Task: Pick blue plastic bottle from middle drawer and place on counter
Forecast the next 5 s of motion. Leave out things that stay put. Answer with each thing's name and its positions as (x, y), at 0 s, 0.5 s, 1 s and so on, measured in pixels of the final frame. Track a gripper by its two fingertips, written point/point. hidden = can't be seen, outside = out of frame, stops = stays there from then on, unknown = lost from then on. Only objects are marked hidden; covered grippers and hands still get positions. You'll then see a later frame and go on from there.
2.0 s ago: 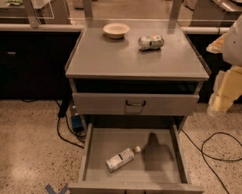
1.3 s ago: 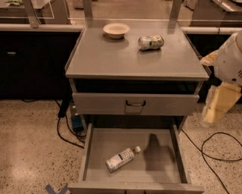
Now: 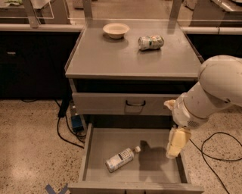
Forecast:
robot gripper: (164, 103)/(170, 156) (160, 109)/(165, 160) (154, 115)/(159, 163) (148, 121)/(153, 166) (143, 124)/(148, 167) (136, 126)/(143, 167) (129, 130)/(137, 168) (126, 135)/(132, 172) (122, 139)/(127, 176) (120, 142)/(126, 178) (116, 147)/(124, 181)

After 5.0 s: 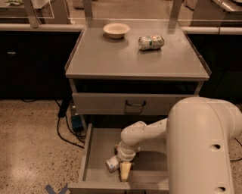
blue-labelled plastic bottle: (122, 159) (122, 163) (123, 165) (123, 165) (123, 166) (122, 163) (122, 158) (121, 148) (121, 136) (120, 125) (119, 117)
robot gripper: (116, 147)/(124, 181) (117, 153)/(122, 176) (118, 157)/(121, 174) (118, 158)/(121, 174) (118, 158)/(121, 175) (118, 156)/(122, 173) (117, 151)/(122, 167) (115, 141)/(122, 157) (115, 130)/(121, 146) (114, 119)/(121, 136) (112, 112)/(120, 128)

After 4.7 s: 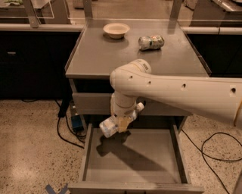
blue-labelled plastic bottle: (120, 121) (118, 116) (115, 99) (111, 77) (107, 55) (106, 52) (106, 53) (106, 52) (106, 51) stops
robot gripper: (114, 115)/(121, 132) (112, 110)/(120, 127) (108, 94)/(117, 111) (103, 73)/(114, 90) (98, 51)/(111, 69) (98, 46)/(111, 63) (99, 47)/(110, 63) (99, 45)/(109, 61) (99, 44)/(109, 60) stops

